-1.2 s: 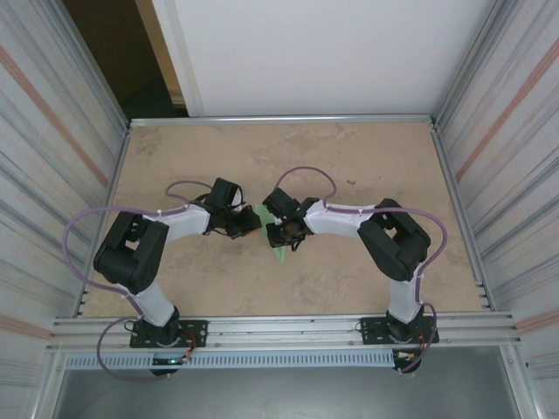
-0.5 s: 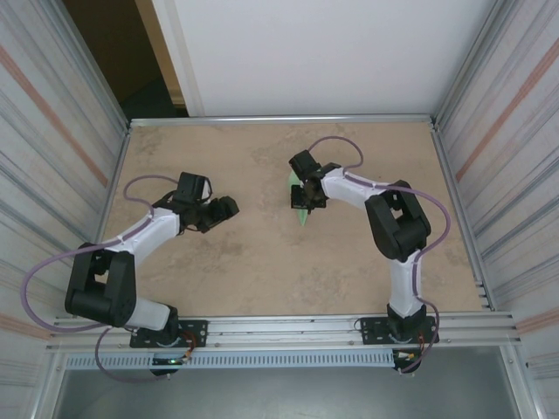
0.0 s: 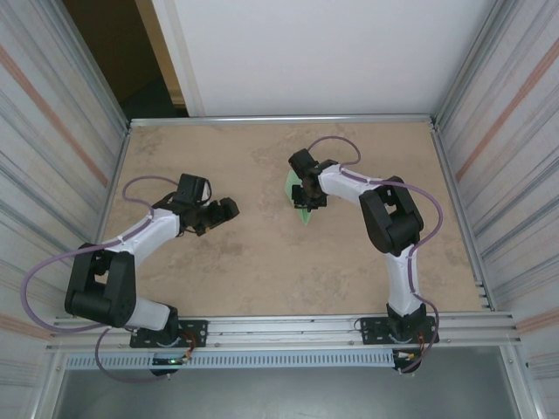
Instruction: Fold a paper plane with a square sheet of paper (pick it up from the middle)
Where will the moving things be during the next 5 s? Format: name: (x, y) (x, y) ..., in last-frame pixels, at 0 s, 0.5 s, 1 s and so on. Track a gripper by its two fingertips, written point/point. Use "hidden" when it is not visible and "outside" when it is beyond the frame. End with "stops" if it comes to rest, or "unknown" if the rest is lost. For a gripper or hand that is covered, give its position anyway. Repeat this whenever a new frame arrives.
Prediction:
robot's left gripper: (215, 223)/(235, 213) (213, 224)/(235, 213) (206, 224)/(232, 213) (203, 224)/(229, 213) (195, 217)/(222, 206) (158, 207)/(189, 198) (149, 213)/(179, 206) (163, 202)/(192, 200) (172, 195)/(201, 196) (170, 195)/(199, 196) unknown
robot's right gripper: (301, 205)/(306, 205) (298, 203)/(307, 203) (299, 202)/(308, 202) (299, 202)/(310, 201) (301, 182)/(316, 182) (383, 178)/(413, 190) (399, 202)/(428, 216) (385, 197)/(413, 205) (374, 195)/(403, 199) (374, 194)/(403, 198) unknown

